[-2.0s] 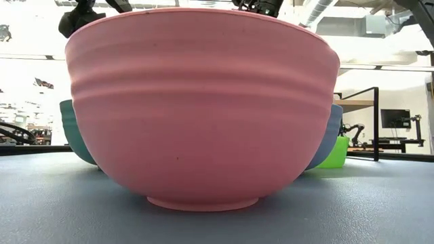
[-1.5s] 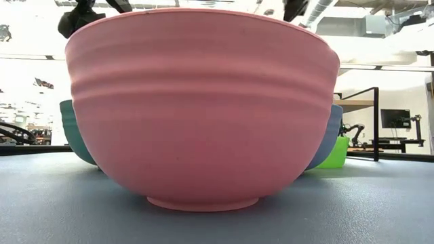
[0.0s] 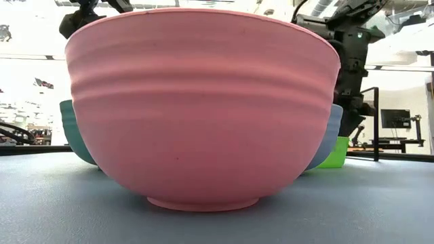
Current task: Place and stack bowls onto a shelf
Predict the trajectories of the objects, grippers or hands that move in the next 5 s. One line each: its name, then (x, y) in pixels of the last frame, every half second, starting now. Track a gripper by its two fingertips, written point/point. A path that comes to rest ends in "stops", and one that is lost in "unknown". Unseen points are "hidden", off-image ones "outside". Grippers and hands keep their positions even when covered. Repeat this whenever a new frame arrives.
small lime green bowl: (325, 152) (334, 152) (299, 46) hidden hidden hidden hidden hidden hidden hidden hidden
right gripper: (327, 138)/(340, 141) (336, 143)/(340, 143) (301, 38)/(307, 40) (285, 37)/(290, 38) (272, 62)/(278, 62) (260, 87)/(266, 87) (253, 88)/(267, 89) (248, 85)/(271, 87) (272, 34)/(293, 42) (342, 43)/(369, 51) (385, 70)/(411, 76)

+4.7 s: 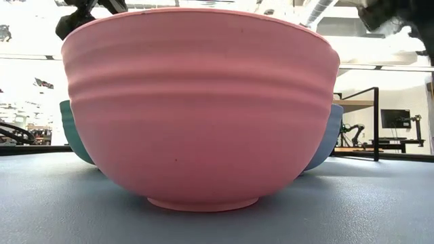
small purple bowl: hidden hidden hidden (406, 100) (335, 57) (278, 24) hidden hidden hidden hidden hidden
right gripper: (376, 64)/(407, 71) (390, 73)/(414, 79) (404, 82)/(420, 87) (418, 91)/(427, 94) (343, 56)/(350, 59) (277, 36)/(283, 39) (255, 71)/(261, 72) (262, 89)/(268, 91) (266, 93)/(271, 94) (266, 93)/(271, 94) (261, 92)/(275, 94)

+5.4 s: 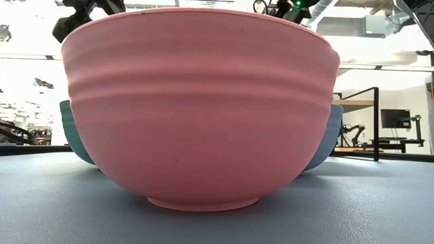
large pink bowl: (201, 107) (201, 107) (201, 107) (201, 107) (201, 107) (216, 105) (237, 103) stops
large blue bowl: (288, 138) (288, 138) (288, 138) (288, 138) (288, 138) (317, 118) (355, 92) hidden hidden hidden hidden
right gripper: (256, 91)/(279, 94) (254, 58)/(278, 61) (280, 47)/(304, 49) (306, 75)/(330, 76) (311, 114)/(331, 118) (341, 102)/(351, 105) (376, 73)/(382, 76) outside outside outside outside

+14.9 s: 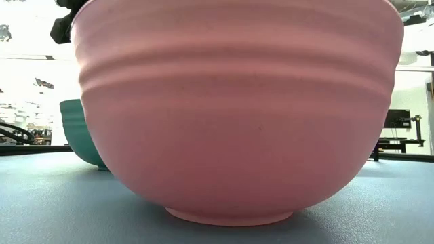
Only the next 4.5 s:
left gripper: (98, 67)/(139, 43) (99, 67)/(139, 43) (99, 67)/(140, 43) (99, 67)/(140, 43) (99, 67)/(140, 43) (99, 67)/(140, 43) (98, 67)/(139, 43) (97, 68)/(138, 43) (79, 72)/(119, 49) (71, 74)/(114, 50)

